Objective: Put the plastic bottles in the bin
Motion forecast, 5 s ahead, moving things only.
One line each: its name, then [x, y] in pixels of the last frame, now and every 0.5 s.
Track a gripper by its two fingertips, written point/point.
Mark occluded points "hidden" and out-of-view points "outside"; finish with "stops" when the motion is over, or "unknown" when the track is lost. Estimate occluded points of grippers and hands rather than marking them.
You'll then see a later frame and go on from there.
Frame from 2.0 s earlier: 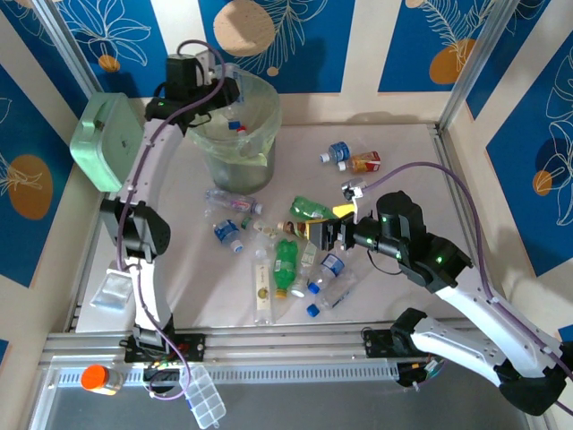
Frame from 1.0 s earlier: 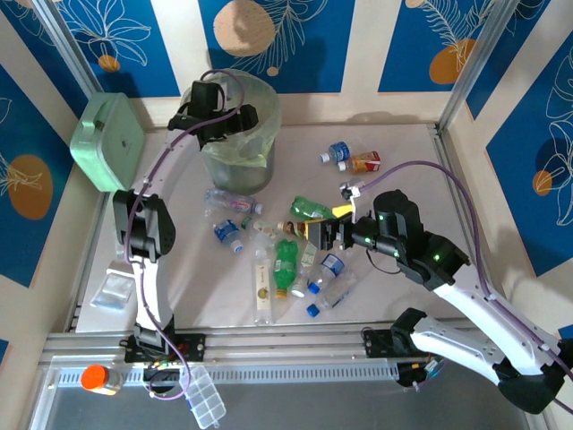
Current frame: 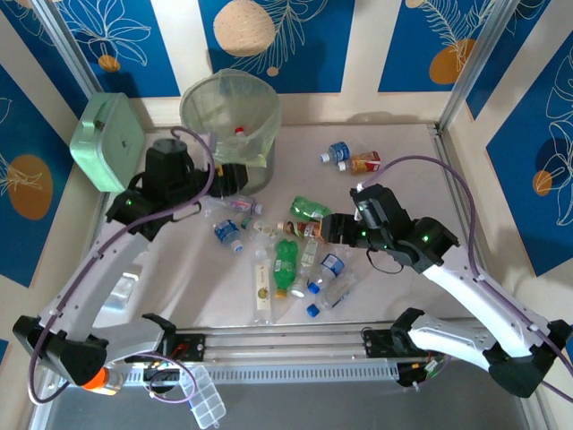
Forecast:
red-label bottle with blue cap: [335, 292] [335, 292] [335, 292] [335, 292] [336, 293] [329, 276] [321, 255] [313, 234] [310, 226] [310, 225] [304, 214]
robot's left gripper: [214, 164]/[238, 164] [216, 205]/[240, 208] [217, 202]/[241, 207] [218, 203]/[242, 208] [218, 204]/[242, 208] [218, 204]/[242, 208] [250, 219]/[274, 228] [290, 216]/[305, 222] [312, 216]/[312, 217] stops
robot's right gripper: [331, 222]/[354, 226] [350, 266]/[370, 281] [346, 273]/[366, 293] [344, 274]/[361, 293] [345, 276]/[360, 291] [349, 273]/[361, 285] [345, 244]/[356, 254] [328, 209]/[336, 215] [323, 200]/[328, 202] [322, 198]/[328, 200] [331, 195]/[345, 199]

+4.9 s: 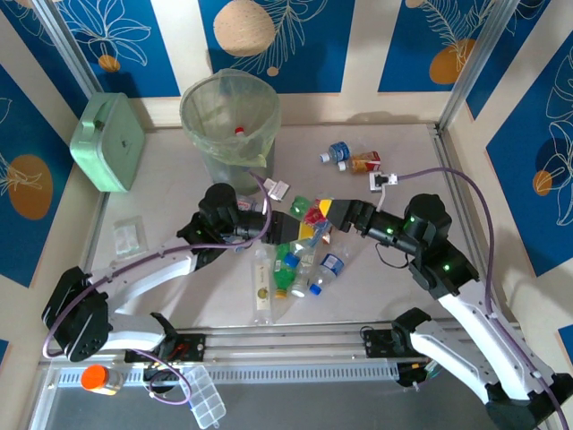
red-label bottle with blue cap: [311, 228] [277, 160] [246, 105] [223, 103] [215, 116] [217, 124] [217, 129] [217, 135] stops
robot's left gripper: [313, 220]/[315, 221] [268, 159]/[279, 159] [226, 104]/[242, 102] [206, 109]/[221, 105] [200, 128]/[216, 123] [191, 128]/[218, 119] [189, 106]/[221, 98] [198, 187]/[228, 182] [227, 249]/[260, 250] [238, 267]/[269, 269] [239, 270]/[261, 273]
robot's right gripper: [326, 196]/[339, 201] [344, 199]/[363, 202] [341, 208]/[362, 211] [338, 216]/[360, 221] [338, 218]/[361, 224] [338, 217]/[363, 224] [340, 213]/[365, 217] [334, 236]/[359, 242] [342, 239]/[368, 249] [348, 240]/[373, 251] [353, 242]/[378, 254]

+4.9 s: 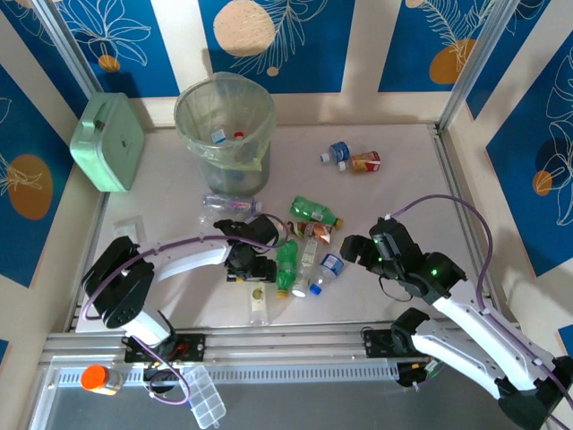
tall clear bottle with cream label: [258, 287] [252, 288] [247, 284] [247, 284] [248, 282] [250, 270] [254, 228] [243, 147] [233, 111] [231, 116] [232, 129]
robot's left gripper: [240, 270]/[264, 274] [240, 270]/[257, 273] [233, 261]/[256, 270] [234, 269]/[258, 278] [233, 273]/[250, 280] [235, 264]/[251, 270] [241, 229]/[257, 238] [221, 141]/[238, 142] [202, 91]/[216, 84] [221, 110]/[232, 102] [221, 133]/[242, 119]
robot's right gripper: [352, 242]/[377, 254] [352, 245]/[377, 256] [350, 243]/[374, 253] [349, 245]/[373, 256] [349, 245]/[373, 256] [346, 244]/[370, 253] [335, 235]/[356, 235] [329, 221]/[352, 219] [329, 221]/[352, 219] [324, 221]/[348, 220] [320, 221]/[345, 220]

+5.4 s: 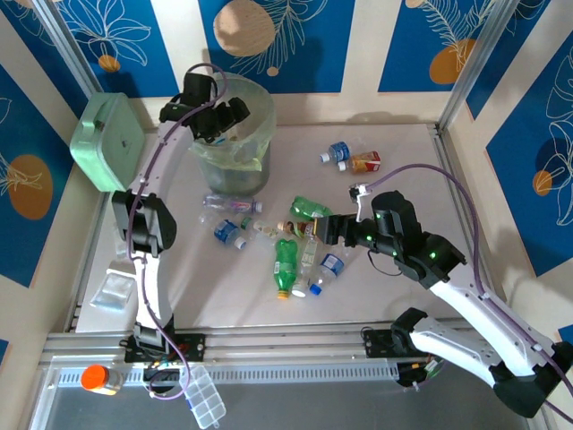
blue-label bottle with blue cap: [329, 268] [329, 268] [329, 268] [329, 268] [329, 268] [331, 267] [330, 261] [322, 248] [314, 236] stops
robot's left gripper: [215, 128]/[239, 114] [200, 116]/[230, 107] [229, 188]/[259, 194] [223, 233]/[249, 239] [223, 235]/[248, 240] [224, 237]/[249, 241] [227, 239]/[253, 244] [249, 236]/[275, 241] [293, 229]/[309, 233] [309, 227]/[318, 230] [311, 227]/[317, 230]
robot's right gripper: [321, 217]/[345, 217] [326, 217]/[350, 217] [339, 237]/[362, 245] [340, 249]/[362, 263] [332, 252]/[354, 266] [334, 252]/[351, 262] [338, 248]/[353, 258] [335, 229]/[348, 238] [322, 216]/[331, 223] [317, 213]/[326, 218] [315, 212]/[330, 220]

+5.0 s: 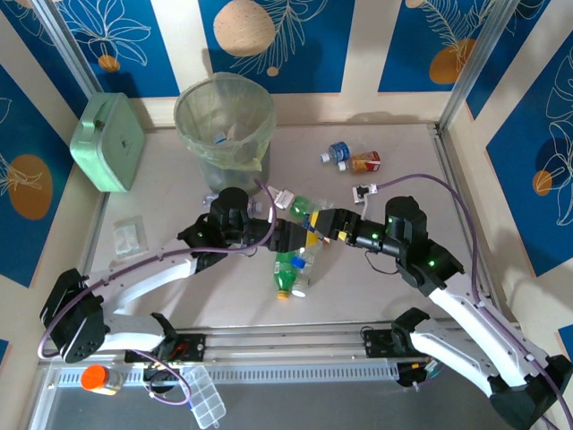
blue-label bottle with blue cap: [312, 233] [284, 200] [238, 100] [216, 106] [214, 117] hidden hidden hidden hidden hidden hidden
robot's left gripper: [311, 227]/[317, 230] [276, 194]/[288, 196] [221, 107]/[239, 103] [197, 112]/[214, 106] [188, 125]/[210, 116] [188, 126]/[215, 115] [186, 111]/[217, 101] [210, 182]/[239, 179] [195, 237]/[222, 234] [199, 245]/[226, 241] [200, 245]/[227, 241]
robot's right gripper: [315, 212]/[330, 220] [333, 206]/[352, 213] [335, 211]/[357, 217] [339, 212]/[362, 217] [340, 213]/[363, 219] [341, 214]/[365, 220] [341, 215]/[364, 220] [320, 233]/[345, 236] [316, 245]/[343, 249] [312, 240]/[339, 248] [308, 239]/[333, 248]

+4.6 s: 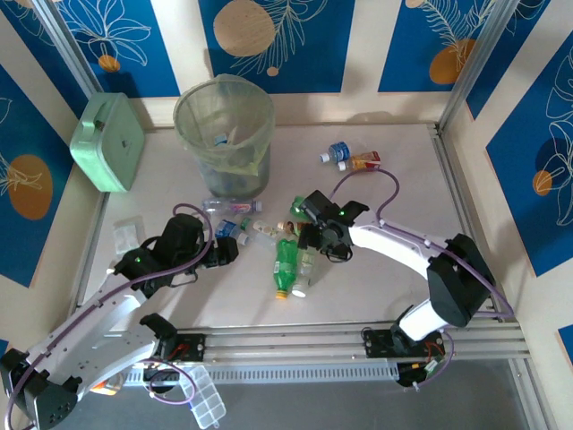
clear bottle with wide white cap: [305, 267] [305, 267] [307, 266] [311, 267] [317, 265] [307, 245] [304, 246] [304, 245] [303, 243] [273, 178] [238, 103]
robot's left gripper: [199, 245]/[226, 241] [200, 245]/[227, 241] [202, 246]/[229, 242] [206, 246]/[232, 243] [217, 244]/[244, 242] [265, 233]/[288, 239] [286, 228]/[307, 235] [296, 227]/[307, 231] [294, 224]/[306, 228] [253, 140]/[266, 138] [218, 99]/[230, 88]
robot's right gripper: [311, 241]/[337, 249] [308, 239]/[332, 248] [312, 243]/[333, 250] [314, 244]/[331, 251] [321, 239]/[338, 247] [313, 216]/[329, 224] [305, 215]/[322, 222] [306, 213]/[323, 221] [310, 207]/[335, 218] [331, 207]/[354, 218] [340, 210]/[363, 221]

